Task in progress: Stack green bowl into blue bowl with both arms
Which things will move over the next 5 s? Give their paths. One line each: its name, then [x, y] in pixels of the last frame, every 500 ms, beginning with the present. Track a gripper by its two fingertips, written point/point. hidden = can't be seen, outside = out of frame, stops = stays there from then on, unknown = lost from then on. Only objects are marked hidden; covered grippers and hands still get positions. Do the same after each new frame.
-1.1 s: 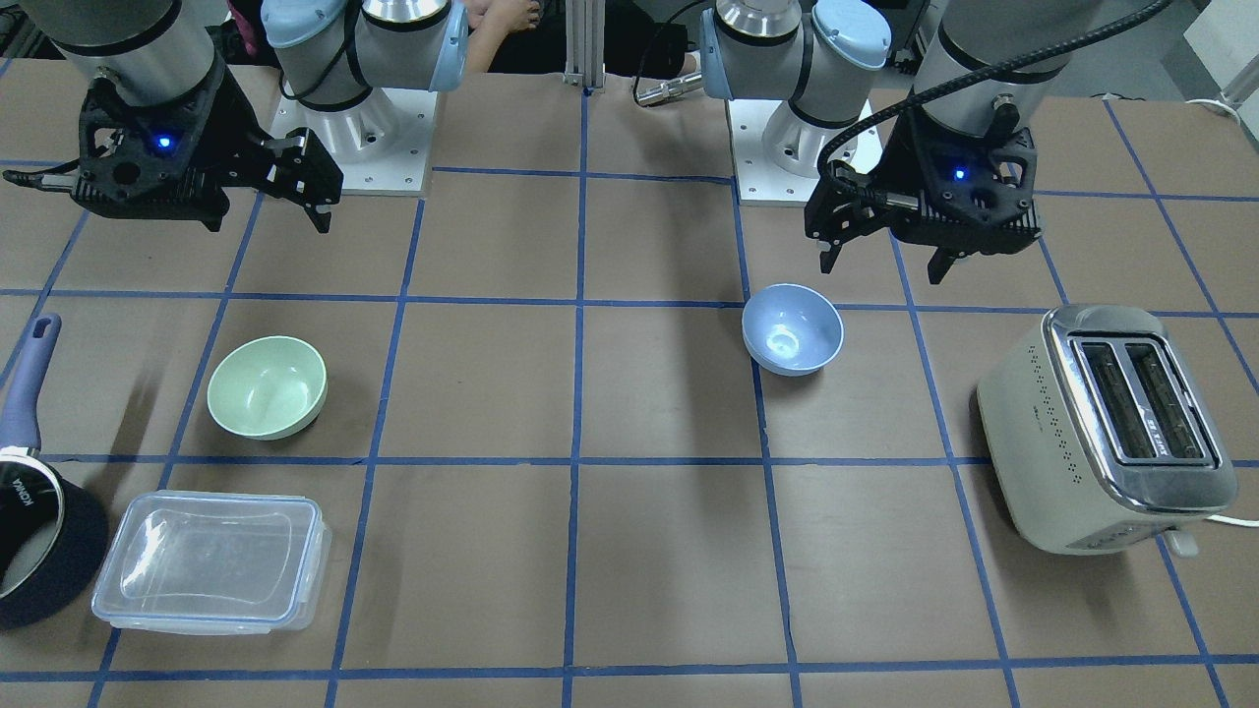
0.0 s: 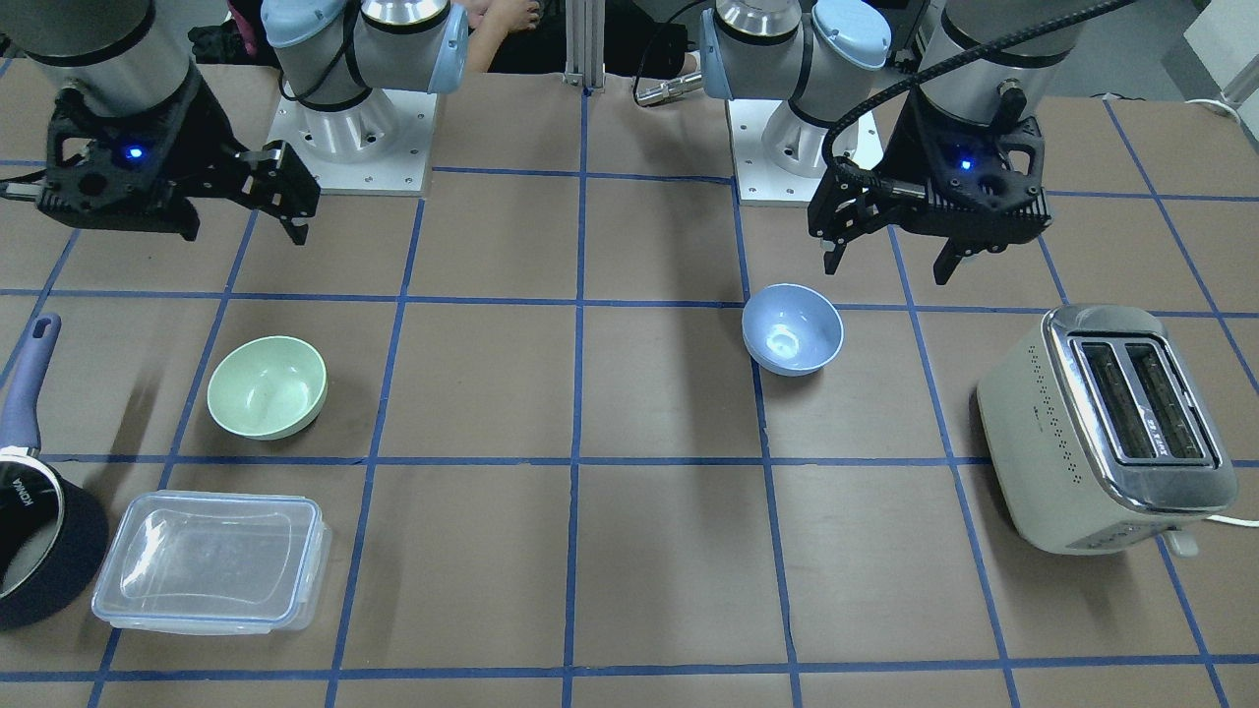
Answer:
green bowl: [268, 387] [268, 387] [268, 387] [268, 387] [263, 387] [258, 386] [235, 379] [198, 367] [206, 369] [222, 372] [300, 384]
blue bowl: [793, 328] [793, 328] [793, 328] [793, 328] [774, 337] [751, 348] [694, 389] [610, 455] [597, 466] stops
robot's left gripper: [933, 278]/[833, 270] [898, 283]/[805, 278] [813, 311]/[739, 314] [777, 318]/[714, 320] [757, 322]/[717, 325] [728, 342]/[725, 342] [624, 370]/[620, 370] [546, 460]/[542, 460] [542, 474]/[538, 475] [553, 465]/[532, 467] [652, 437]/[567, 437]
robot's right gripper: [299, 239]/[200, 234] [185, 310]/[98, 296] [195, 362]/[120, 353] [236, 382]/[169, 375] [250, 386]/[194, 380] [226, 383]/[220, 383] [192, 372]/[188, 372] [153, 363]/[149, 363] [161, 366]/[157, 366] [180, 370]/[176, 370] [210, 380]/[206, 380]

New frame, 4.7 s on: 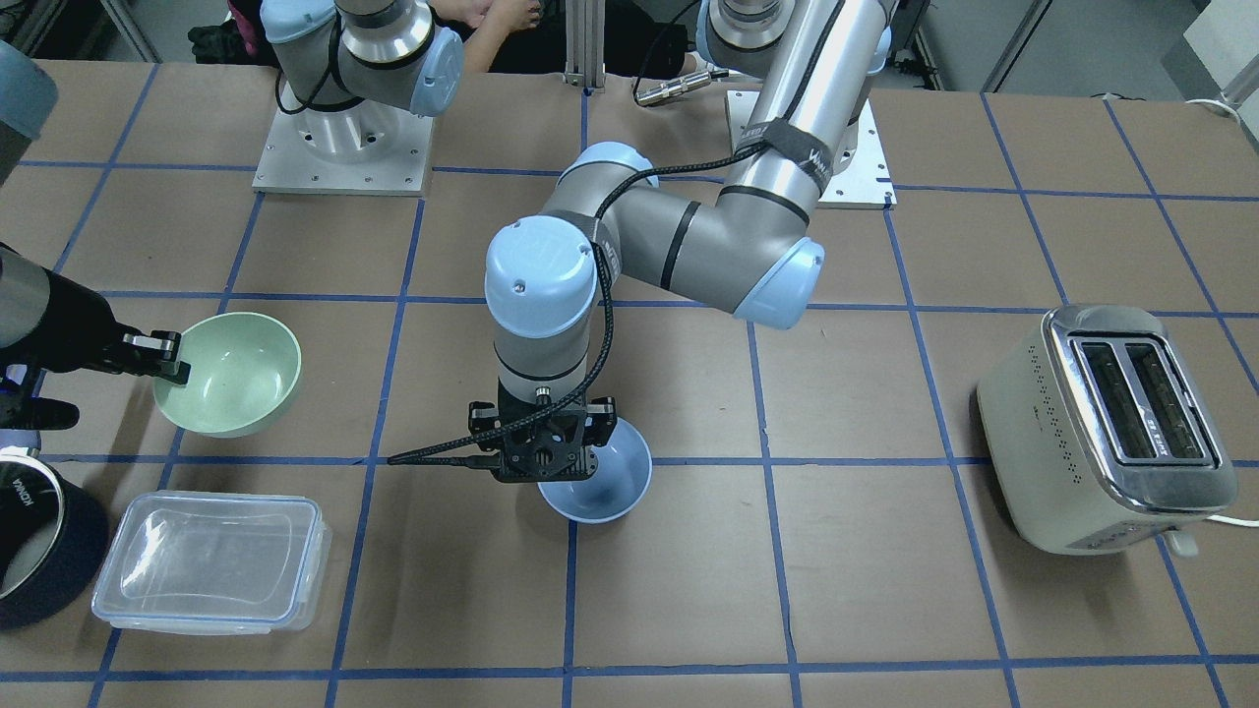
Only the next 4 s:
green bowl: [228, 374] [354, 391] [481, 409] [560, 427] [577, 446] [592, 462] stops
robot's left gripper: [575, 458]/[520, 461] [747, 415]/[655, 411] [948, 326]/[851, 324] [938, 266]/[838, 266] [928, 283]/[829, 279] [946, 283]/[848, 282] stops
robot's right gripper: [187, 374]/[183, 374] [260, 389]/[256, 389] [438, 408]/[434, 408] [526, 422]/[522, 422] [542, 431]/[538, 430] [551, 442]/[527, 441] [515, 445]/[436, 437] [365, 339]/[273, 330] [342, 264]/[247, 253]

